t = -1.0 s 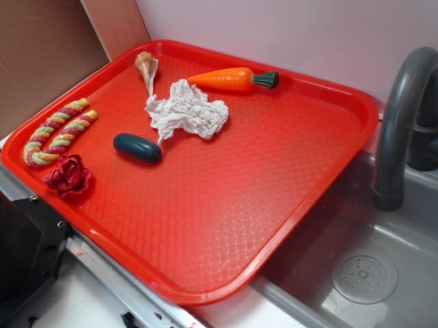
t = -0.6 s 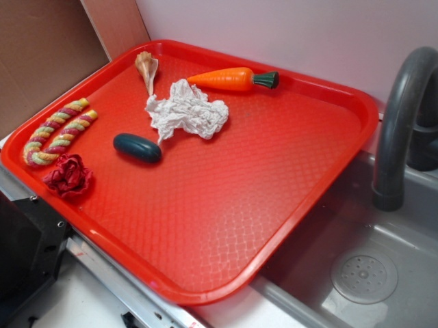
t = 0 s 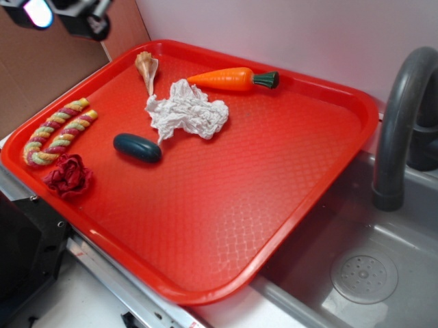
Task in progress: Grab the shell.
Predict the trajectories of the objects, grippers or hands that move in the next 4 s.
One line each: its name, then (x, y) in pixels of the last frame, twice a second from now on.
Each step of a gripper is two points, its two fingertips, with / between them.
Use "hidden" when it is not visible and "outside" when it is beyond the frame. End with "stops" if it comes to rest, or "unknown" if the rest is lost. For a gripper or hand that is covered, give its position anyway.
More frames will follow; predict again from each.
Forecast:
tan spiral seashell: (146, 69) (146, 69) (146, 69) (147, 69) (147, 68) (146, 70) (132, 70) (110, 50) (85, 35)
robot's right gripper: (52, 23)/(98, 30) (74, 31)/(120, 36) (98, 38)/(140, 39) (123, 56)/(162, 56) (137, 70)/(175, 70) (150, 68)/(179, 69) (139, 72)/(167, 77) (114, 45)/(143, 56) (106, 30)/(131, 48)

